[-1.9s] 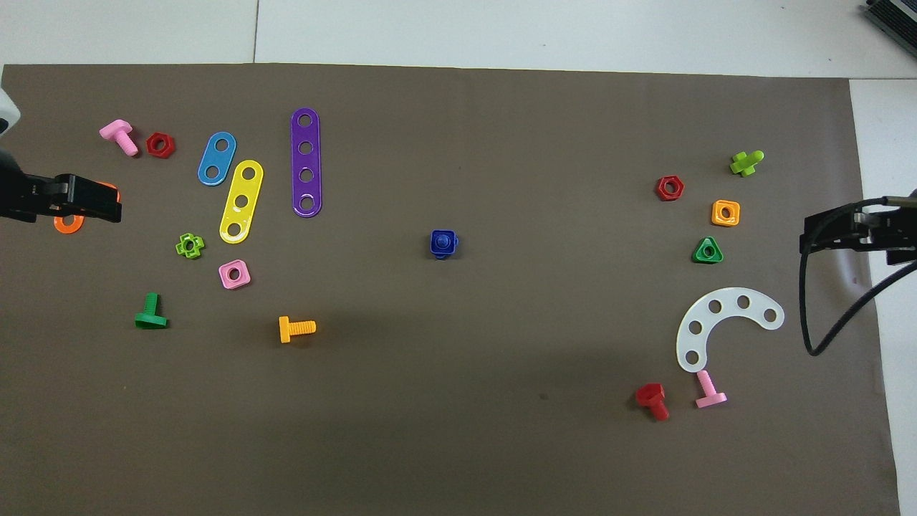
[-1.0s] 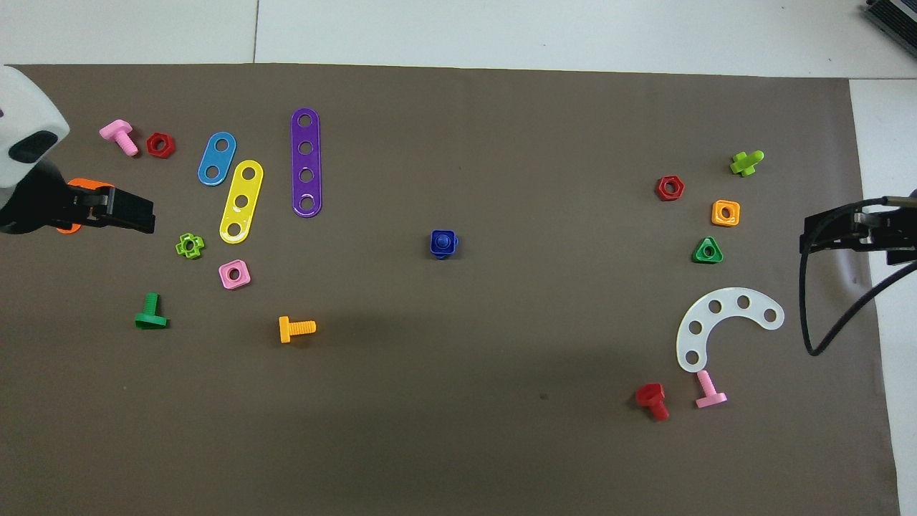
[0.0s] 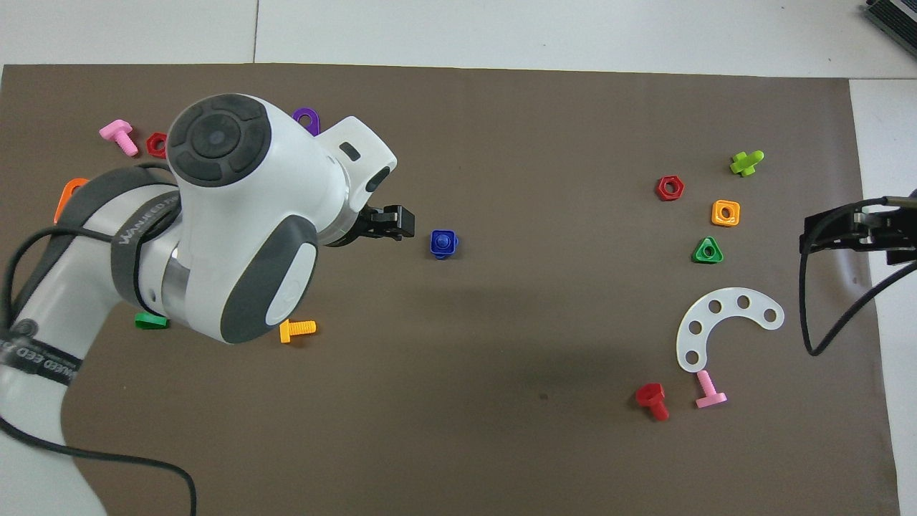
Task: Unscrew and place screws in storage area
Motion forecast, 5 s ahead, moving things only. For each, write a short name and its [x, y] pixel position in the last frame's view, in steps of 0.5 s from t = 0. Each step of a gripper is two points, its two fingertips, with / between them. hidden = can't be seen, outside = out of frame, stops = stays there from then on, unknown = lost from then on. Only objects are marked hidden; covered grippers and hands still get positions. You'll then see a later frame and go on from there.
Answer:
robot's left gripper: [394, 231]/[332, 231] [457, 227]/[403, 227] [473, 234]/[424, 231] [468, 241]/[422, 236] [464, 245]/[421, 240] [462, 245]/[422, 240] [457, 246]/[426, 242] stops

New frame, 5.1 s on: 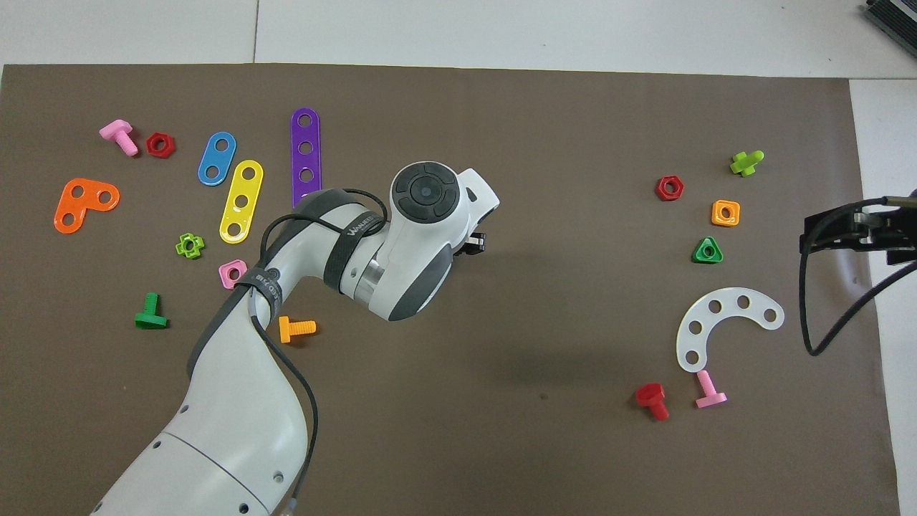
blue square nut: hidden hidden [427, 222] [324, 199] [291, 222] [282, 241] [287, 249] stops
blue screw: hidden hidden [447, 247] [447, 247] [447, 247] [447, 247] hidden hidden hidden [525, 198] [644, 197]
robot's left gripper: [454, 248]/[429, 245] [459, 243]/[434, 241] [433, 224]/[407, 222] [332, 202]/[307, 197] [291, 239]/[268, 232] [287, 238]/[243, 224] [205, 217]/[147, 207] [109, 238]/[39, 234] [87, 261]/[7, 259] [93, 254]/[13, 254] [96, 253]/[16, 253]
robot's right gripper: [890, 254]/[807, 244] [892, 254]/[809, 244] [889, 254]/[807, 244] [872, 233]/[790, 226] [649, 199]/[585, 193] [501, 227]/[447, 220] [470, 238]/[434, 236] [463, 239]/[436, 238] [453, 237]/[443, 237] [579, 168]/[567, 166] [671, 197]/[660, 197]

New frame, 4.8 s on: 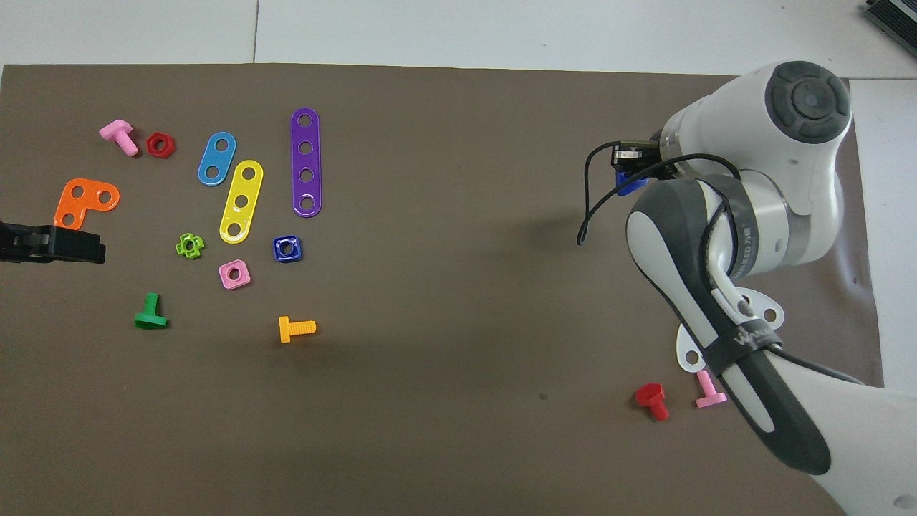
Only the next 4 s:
blue screw: [630, 181] [660, 217] [656, 237] [656, 247] stops
robot's left gripper: [96, 253]/[16, 253] [94, 252]/[14, 252] [77, 233]/outside [94, 224]/[15, 224] [101, 236]/[25, 236] stops
robot's right gripper: [654, 177]/[643, 176] [666, 217]/[655, 216] [665, 227]/[655, 226] [666, 238]/[656, 237] [699, 222]/[653, 219] [809, 210]/[742, 203] [868, 238]/[789, 228] [896, 249]/[817, 235] [903, 252]/[823, 239]

